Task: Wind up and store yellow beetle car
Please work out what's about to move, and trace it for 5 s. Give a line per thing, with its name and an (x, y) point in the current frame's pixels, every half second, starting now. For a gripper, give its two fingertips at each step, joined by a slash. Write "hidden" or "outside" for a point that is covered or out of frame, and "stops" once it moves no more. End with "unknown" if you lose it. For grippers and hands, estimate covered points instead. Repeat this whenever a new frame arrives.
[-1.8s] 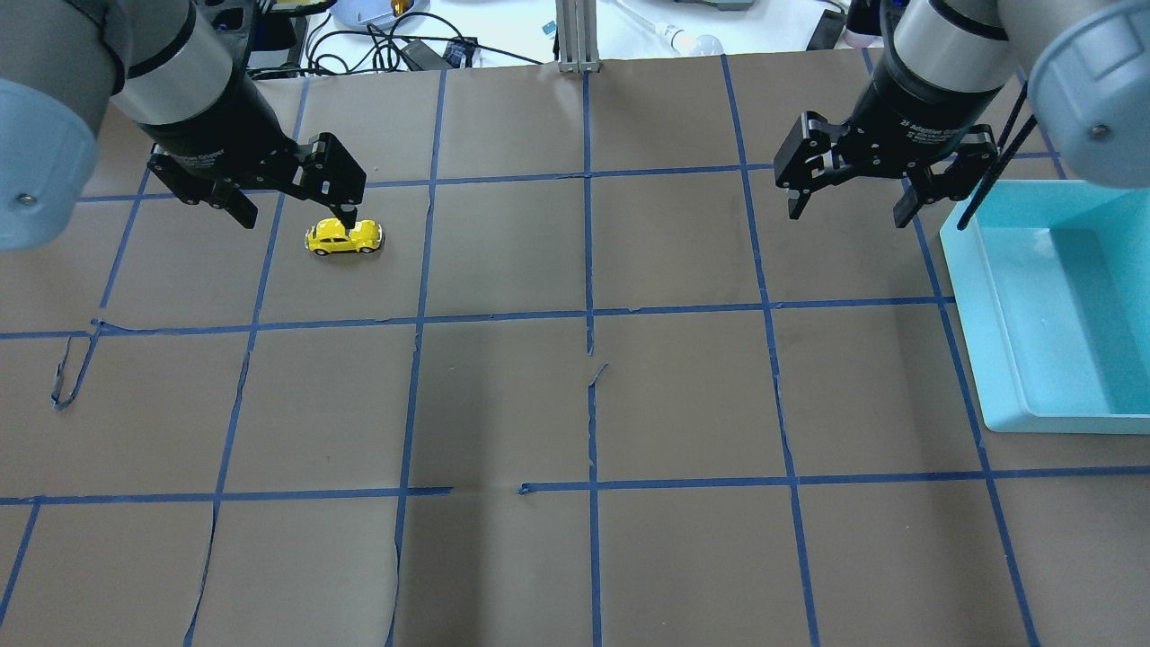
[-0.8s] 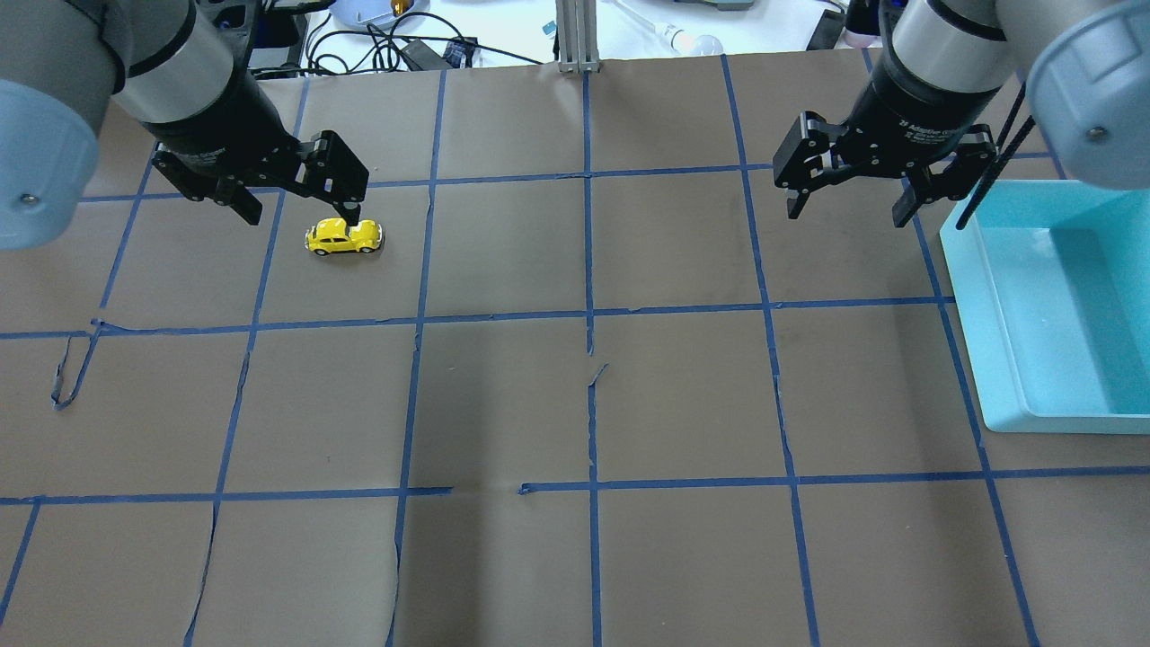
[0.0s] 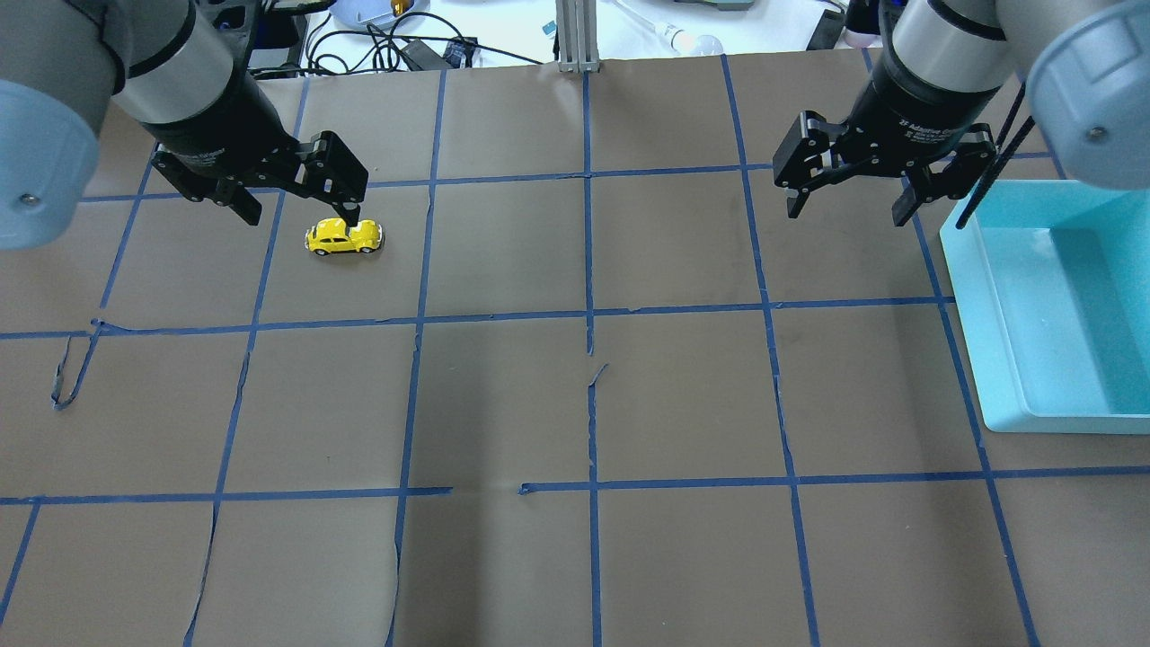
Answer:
robot's left gripper: (263, 221)/(354, 220) (263, 219)/(354, 219) (264, 219)/(355, 219) (271, 212)/(356, 225) (325, 210)/(373, 254) (338, 216)/(343, 270) (349, 188)/(332, 239) (343, 196)/(327, 244) (330, 212)/(319, 260) (340, 206)/(332, 255) (345, 211)/(338, 253)

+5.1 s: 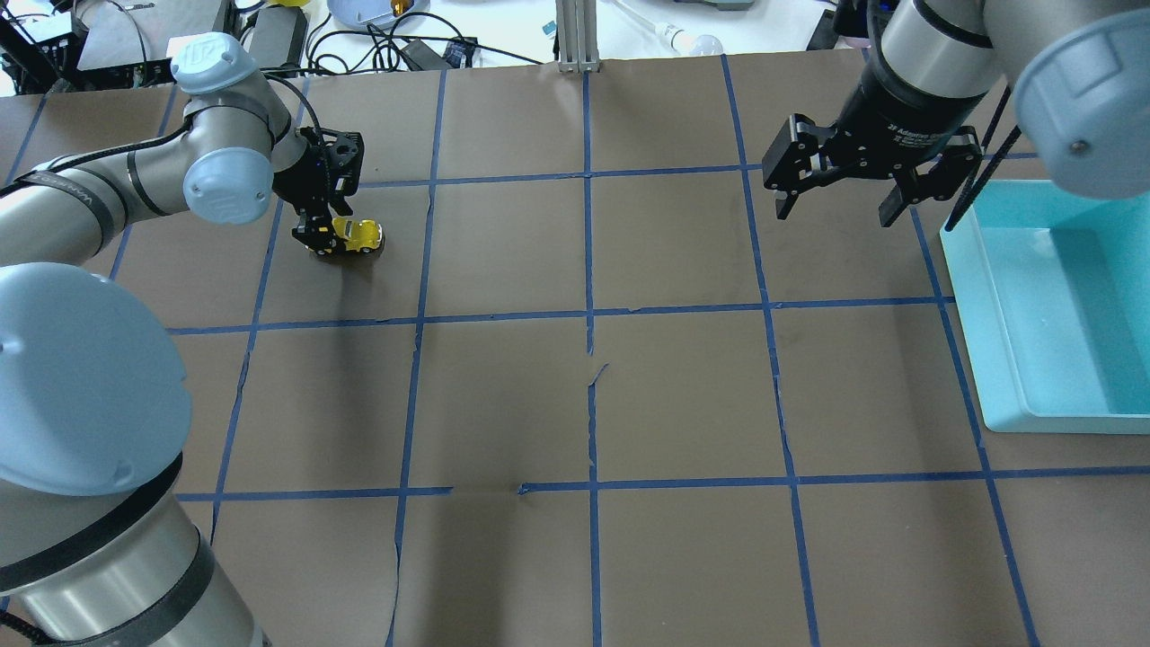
yellow beetle toy car: (343, 235) (343, 235) (343, 235) (342, 235) (337, 236) (329, 237) (315, 237) (296, 240) (287, 242) (279, 244) (297, 243)
robot's left gripper: (344, 215)/(338, 251) (339, 216)/(334, 248) (340, 220)/(335, 246) (339, 223)/(336, 244) (335, 223)/(331, 244) (325, 225)/(321, 246) (312, 224)/(308, 245) (291, 228)/(286, 248) (282, 230)/(277, 251) (274, 233)/(268, 253) (268, 227)/(260, 254)

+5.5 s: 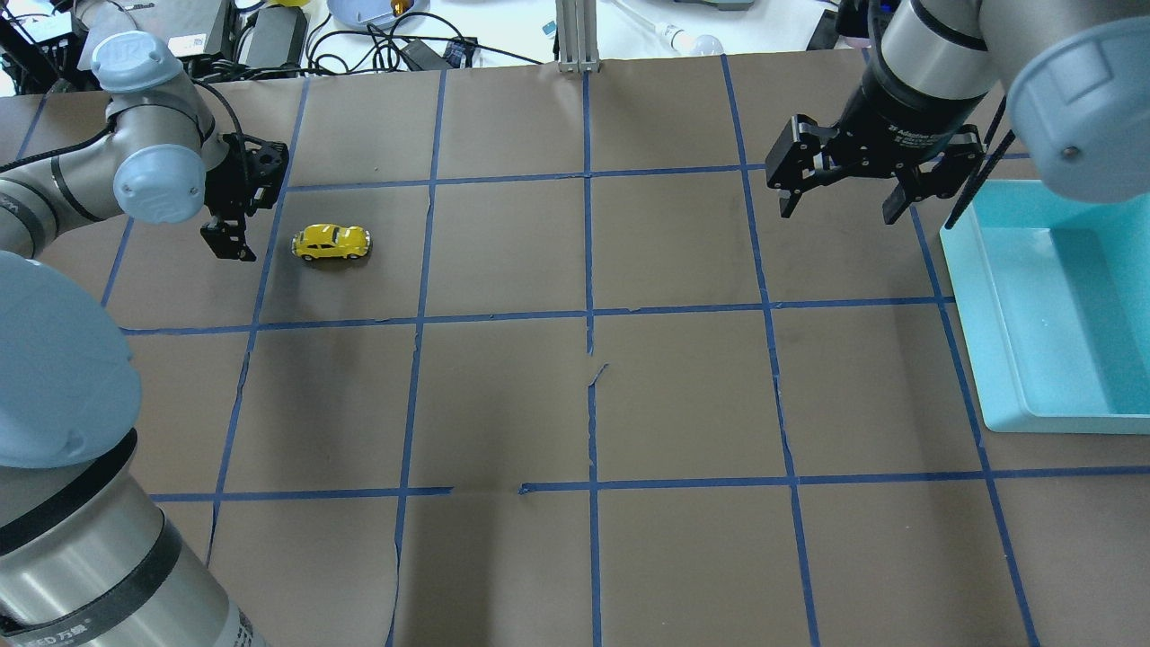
yellow beetle toy car: (331, 241) (473, 238) (616, 234) (694, 232) (702, 230) stops
robot's left gripper: (262, 211)/(248, 259) (263, 211)/(250, 259) (279, 203)/(274, 253) (281, 188)/(319, 234) (246, 223)/(321, 252) (221, 224)/(316, 231) (237, 218)/(335, 221) stops
robot's right gripper: (788, 209)/(883, 215) (789, 211)/(884, 217) (790, 212)/(885, 219) (790, 212)/(885, 219) (790, 212)/(885, 219) (782, 214)/(874, 221) (753, 191)/(829, 181) (721, 198)/(766, 155) (703, 225)/(714, 169) (704, 245)/(698, 190) (702, 261)/(695, 208)

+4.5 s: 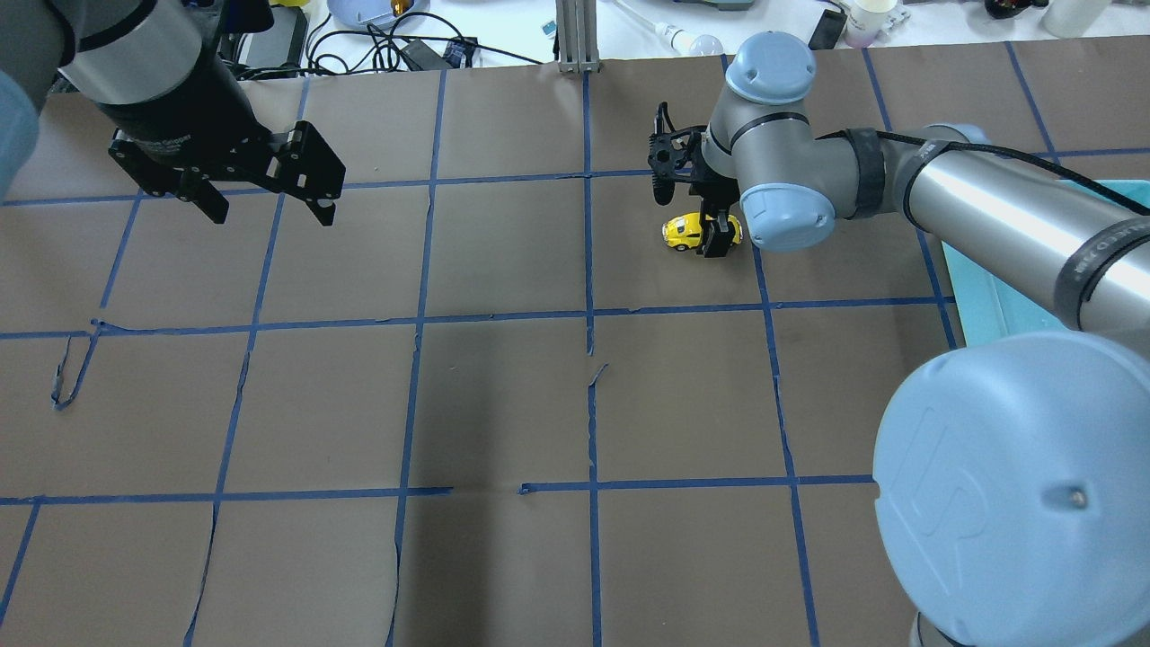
yellow beetle toy car: (703, 230) (705, 229) (708, 227) (765, 197) (872, 140) (1021, 157) (1068, 209) (1060, 251) (1053, 294) (1040, 327) (1035, 338)
robot's right gripper: (704, 247)/(698, 192) (702, 261)/(695, 209) (701, 253)/(698, 226) (733, 210)/(731, 181) (895, 149)/(896, 117) (1019, 165)/(1020, 132) (1067, 235)/(1059, 205) (1075, 284)/(1063, 255) (1056, 317)/(1044, 289) (1055, 325)/(1039, 285) (1088, 297)/(1090, 237)

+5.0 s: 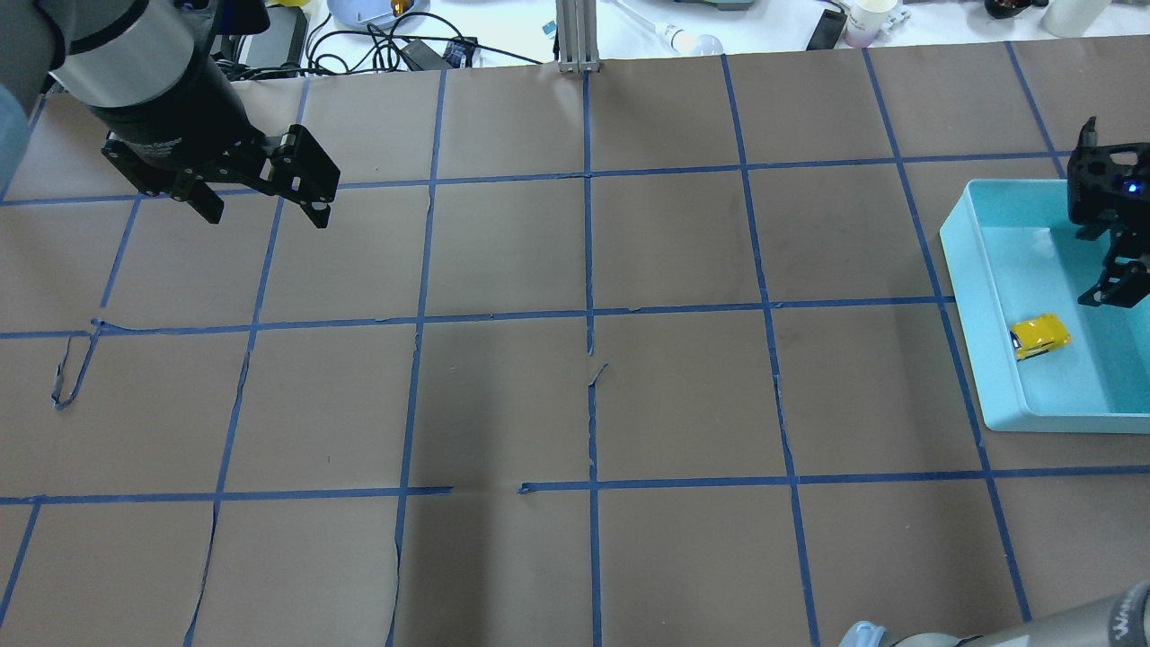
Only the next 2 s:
robot's right gripper: (1086, 300)/(1082, 240) (1096, 274)/outside (1064, 220)/outside (981, 192)/(1079, 204) (871, 198)/(970, 210)

